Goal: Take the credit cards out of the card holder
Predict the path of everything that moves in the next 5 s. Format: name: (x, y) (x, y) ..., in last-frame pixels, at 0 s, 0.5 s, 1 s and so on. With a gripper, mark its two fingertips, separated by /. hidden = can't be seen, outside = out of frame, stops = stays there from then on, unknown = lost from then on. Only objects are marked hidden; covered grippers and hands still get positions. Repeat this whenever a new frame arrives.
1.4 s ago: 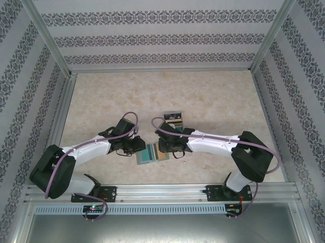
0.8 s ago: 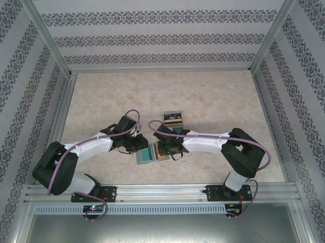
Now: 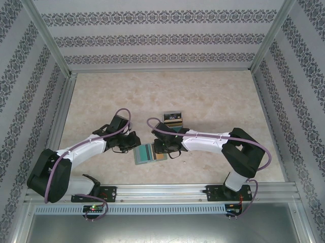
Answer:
robot's left gripper: (140, 144)/(140, 144) (138, 150)/(139, 150) (138, 151)/(139, 150) (138, 151)/(139, 150) (138, 150)/(139, 150) (137, 149)/(139, 148) (145, 151)/(145, 151) (145, 151)/(145, 151) (145, 151)/(145, 151) (142, 150)/(143, 149) (142, 152)/(143, 152)
robot's right gripper: (156, 147)/(160, 147) (147, 147)/(151, 147) (147, 150)/(151, 150) (150, 150)/(150, 150) (152, 149)/(153, 149) (154, 148)/(154, 148) (154, 148)/(154, 148) (151, 148)/(155, 148) (153, 148)/(153, 148) stops

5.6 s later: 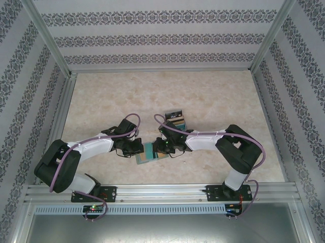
teal credit card: (149, 151) (153, 150) (160, 141) (168, 131) (172, 130) (173, 132) (173, 133) hidden hidden hidden hidden
robot's left gripper: (143, 151)/(143, 151) (143, 151)/(143, 151) (142, 151)/(143, 151) (136, 139)/(147, 136) (126, 132)/(141, 127) (123, 134)/(138, 129) (122, 135)/(138, 130) (121, 137)/(136, 132) stops
robot's right gripper: (153, 148)/(155, 149) (157, 146)/(157, 146) (164, 141)/(165, 141) (172, 123)/(173, 123) (178, 123)/(178, 123) (178, 125)/(178, 124) (176, 126)/(176, 126) (178, 128)/(178, 128) (179, 128)/(179, 128) (178, 129)/(178, 128) (176, 128)/(176, 128)

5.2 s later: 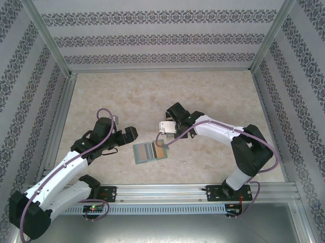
teal card holder wallet: (150, 152) (150, 152) (150, 152) (150, 152) (150, 152) (149, 152) (142, 153) stops
robot's left gripper: (120, 138)/(135, 132) (120, 139)/(135, 133) (120, 139)/(135, 133) (129, 142)/(140, 137) (135, 144)/(143, 139) (136, 145)/(144, 140) (140, 147)/(144, 145) (142, 151)/(146, 149) (144, 153)/(148, 151) stops
robot's right gripper: (176, 128)/(176, 127) (175, 126)/(175, 122) (174, 122)/(175, 118) (167, 125)/(169, 123) (163, 145)/(164, 145) (161, 146)/(162, 146) (154, 148)/(155, 148) stops

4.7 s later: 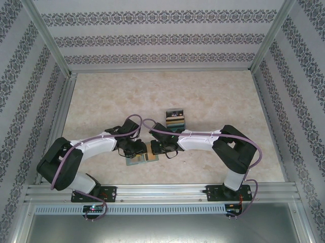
robot's right gripper: (153, 149)/(155, 148) (153, 149)/(155, 148) (153, 149)/(154, 148) (152, 149)/(154, 149) (153, 149)/(160, 148) (158, 155)/(163, 154) stops

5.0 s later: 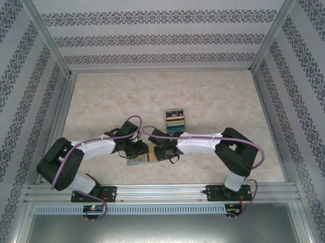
teal card holder wallet: (143, 154) (143, 154) (144, 155) (143, 154) (142, 155) (140, 155) (140, 155) (140, 155) (140, 155) (139, 155) (136, 155)
robot's left gripper: (145, 154)/(149, 152) (146, 154)/(147, 154) (146, 154)/(146, 154) (144, 153)/(144, 153) (140, 153)/(140, 153) (139, 153)/(139, 153) stops
robot's right gripper: (158, 155)/(162, 154) (158, 155)/(162, 154) (158, 155)/(162, 154) (158, 155)/(162, 154) (158, 155)/(162, 154) (148, 152)/(153, 151) (144, 155)/(148, 153) (147, 154)/(152, 153) (149, 154)/(153, 153) (146, 154)/(150, 154) (145, 154)/(149, 154)

